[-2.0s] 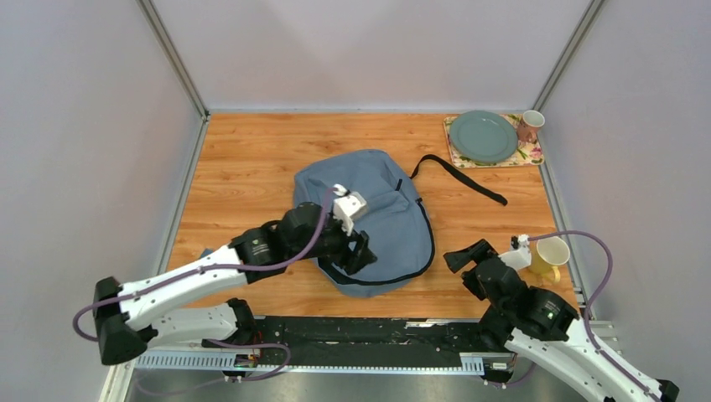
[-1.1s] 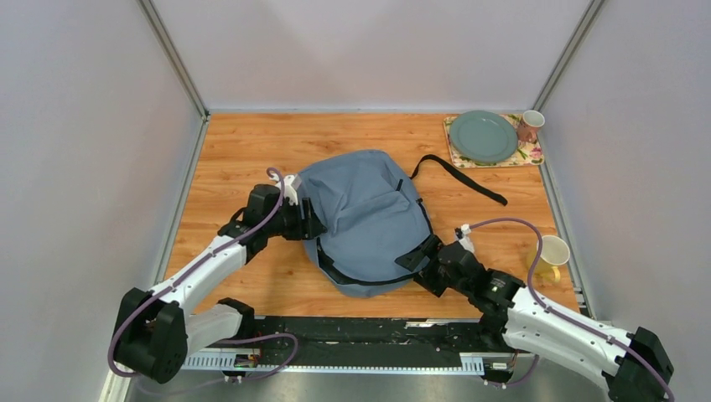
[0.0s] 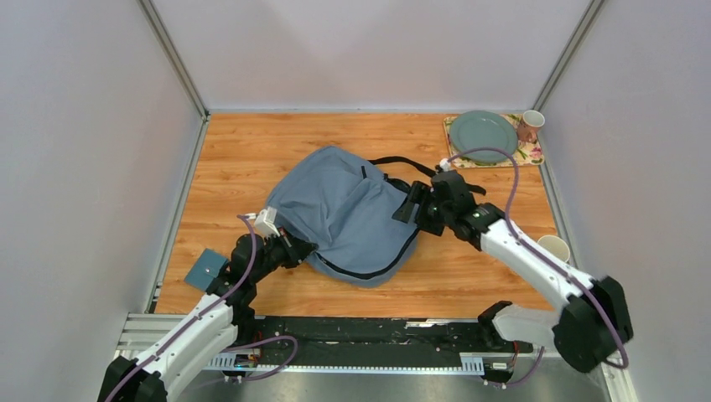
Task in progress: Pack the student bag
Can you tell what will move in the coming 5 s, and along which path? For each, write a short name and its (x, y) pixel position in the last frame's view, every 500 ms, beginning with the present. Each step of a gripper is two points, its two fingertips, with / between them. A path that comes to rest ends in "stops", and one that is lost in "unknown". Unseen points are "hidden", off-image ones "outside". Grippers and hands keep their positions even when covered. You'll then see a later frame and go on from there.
robot's right gripper: (394, 216)/(414, 224) (367, 243)/(380, 244) (343, 262)/(350, 263) (340, 267)/(347, 268) (340, 262)/(347, 264) (335, 266)/(342, 267) (336, 268)/(336, 268) (339, 266)/(339, 266) (343, 265)/(343, 265) (351, 268)/(351, 268) (359, 264)/(359, 264)

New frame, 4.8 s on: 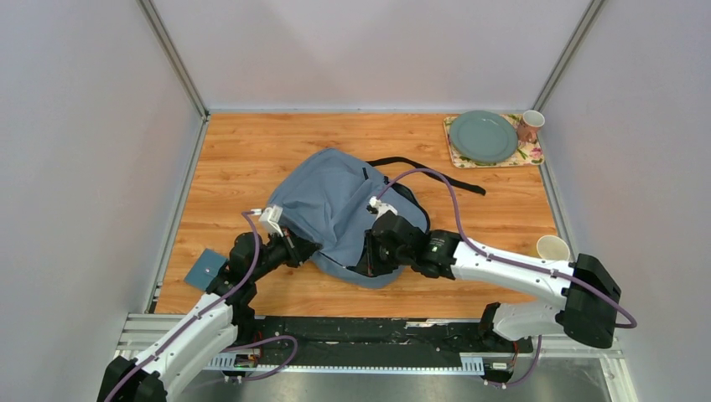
robot's left gripper: (320, 244)/(320, 244) (319, 243)/(319, 243) (308, 236)/(308, 235) (301, 244)/(313, 238) (311, 257)/(322, 249) (319, 255)/(319, 255) (316, 255)/(316, 255) (302, 240)/(304, 239) (302, 251)/(313, 246) (311, 261)/(321, 256) (320, 263)/(320, 263)

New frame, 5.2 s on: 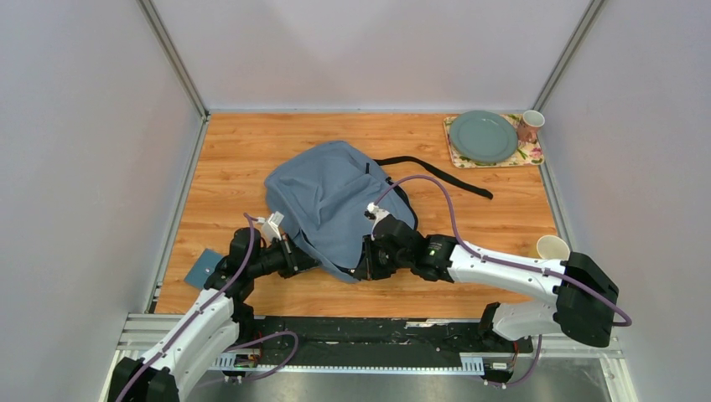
robot's left gripper: (320, 262)/(320, 262) (320, 263)/(320, 263) (321, 263)/(321, 263) (321, 263)/(321, 263) (321, 261)/(321, 261) (318, 262)/(328, 258) (321, 267)/(329, 261) (323, 265)/(327, 263) (319, 260)/(329, 254) (319, 255)/(333, 249) (320, 254)/(320, 254)

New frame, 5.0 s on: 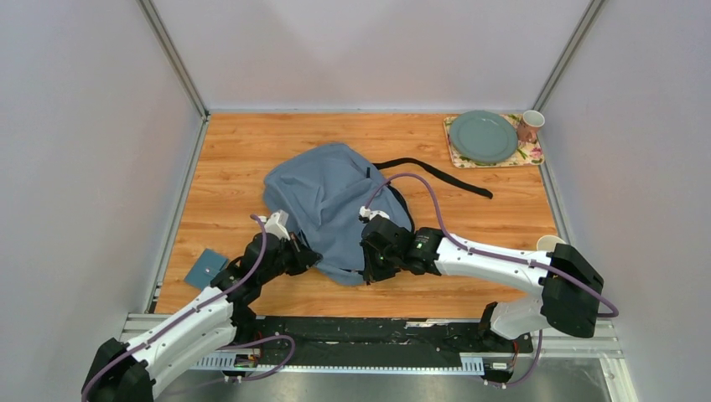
blue-grey backpack: (337, 211) (334, 213) (333, 213) (331, 213) (330, 213) (329, 213) (329, 213) (327, 212) (321, 209) stops
robot's left gripper: (319, 254)/(319, 254) (316, 258)/(316, 258) (317, 257)/(317, 257) (314, 256)/(314, 256) (305, 255)/(317, 251) (303, 263)/(315, 256) (318, 276)/(328, 267) (329, 267)/(329, 267) (310, 257)/(310, 257) (295, 246)/(297, 244) (286, 249)/(297, 241)
robot's right gripper: (366, 277)/(366, 277) (363, 283)/(363, 283) (357, 286)/(361, 285) (362, 284)/(362, 284) (362, 284)/(362, 284) (361, 285)/(361, 285) (358, 284)/(358, 284) (358, 284)/(358, 284) (350, 278)/(350, 278) stops

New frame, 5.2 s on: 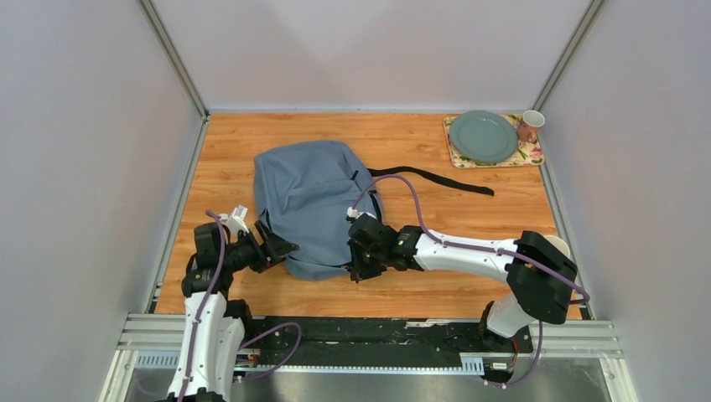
robot's left gripper: (286, 256)/(298, 247) (303, 275)/(314, 265) (316, 270)/(327, 260) (318, 263)/(318, 263) (302, 257)/(302, 257) (276, 237)/(294, 233) (305, 233)/(322, 247) (333, 253)/(345, 276) (342, 258)/(342, 258) (331, 266)/(331, 266) (322, 273)/(322, 273)
robot's right gripper: (353, 277)/(353, 277) (350, 274)/(350, 274) (349, 276)/(349, 276) (358, 266)/(358, 266) (374, 247)/(374, 247) (374, 254)/(374, 254) (371, 254)/(371, 254) (371, 253)/(371, 253) (371, 252)/(371, 252) (369, 244)/(369, 244) (375, 246)/(375, 246)

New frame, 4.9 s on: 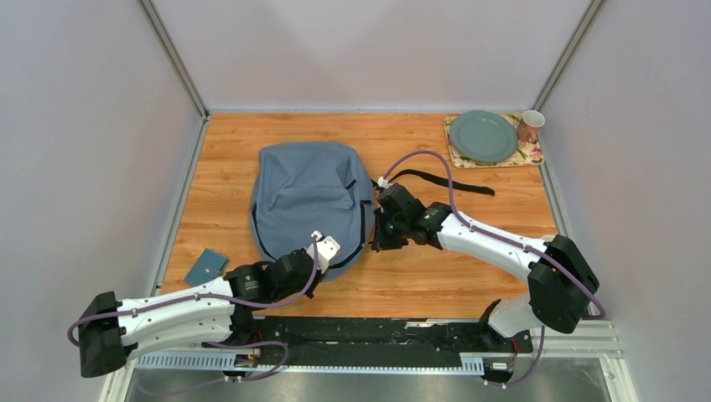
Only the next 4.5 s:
blue-grey backpack: (312, 211) (314, 211) (314, 211) (315, 214) (317, 221) (318, 221) (320, 221) (321, 223) (323, 227) (324, 230)
robot's left gripper: (323, 273)/(323, 273) (318, 262)/(332, 276) (339, 257)/(354, 277) (342, 263)/(342, 263) (336, 276)/(336, 276) (332, 264)/(348, 281) (357, 256)/(370, 272) (361, 265)/(361, 265) (354, 279)/(354, 279) (340, 269)/(355, 289)
robot's right gripper: (375, 246)/(375, 246) (376, 251)/(376, 251) (375, 250)/(375, 250) (375, 249)/(375, 249) (375, 243)/(375, 243) (380, 245)/(380, 245) (380, 246)/(380, 246) (381, 237)/(381, 237) (386, 226)/(386, 226) (390, 226)/(403, 229)

